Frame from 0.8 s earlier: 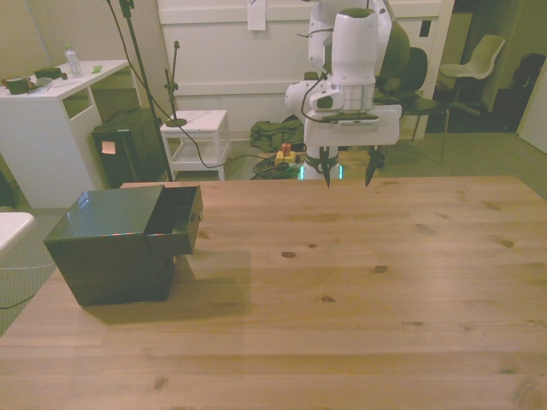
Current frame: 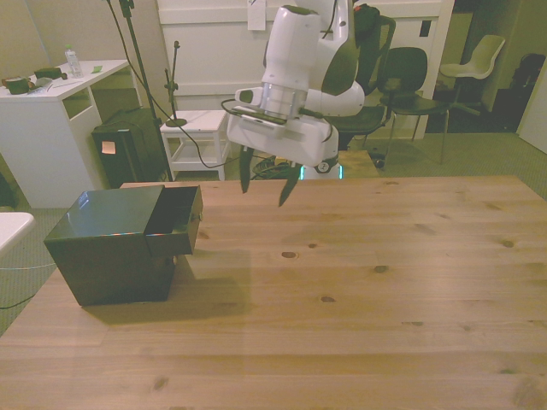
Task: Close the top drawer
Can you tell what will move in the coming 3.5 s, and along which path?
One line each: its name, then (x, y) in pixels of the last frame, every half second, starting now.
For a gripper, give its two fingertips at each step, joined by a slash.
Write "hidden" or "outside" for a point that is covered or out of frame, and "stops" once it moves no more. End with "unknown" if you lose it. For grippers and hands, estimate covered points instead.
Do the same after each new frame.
black drawer: (149, 220) (149, 220) (149, 220) (149, 220) (142, 220) (131, 220) (115, 220) (113, 220)
gripper: (255, 189)/(289, 200) (212, 196)/(236, 215) (223, 213)/(246, 231) (217, 211)/(229, 222) (206, 209)/(207, 210) (189, 203)/(189, 203) (174, 197)/(174, 197) (176, 199)/(176, 199)

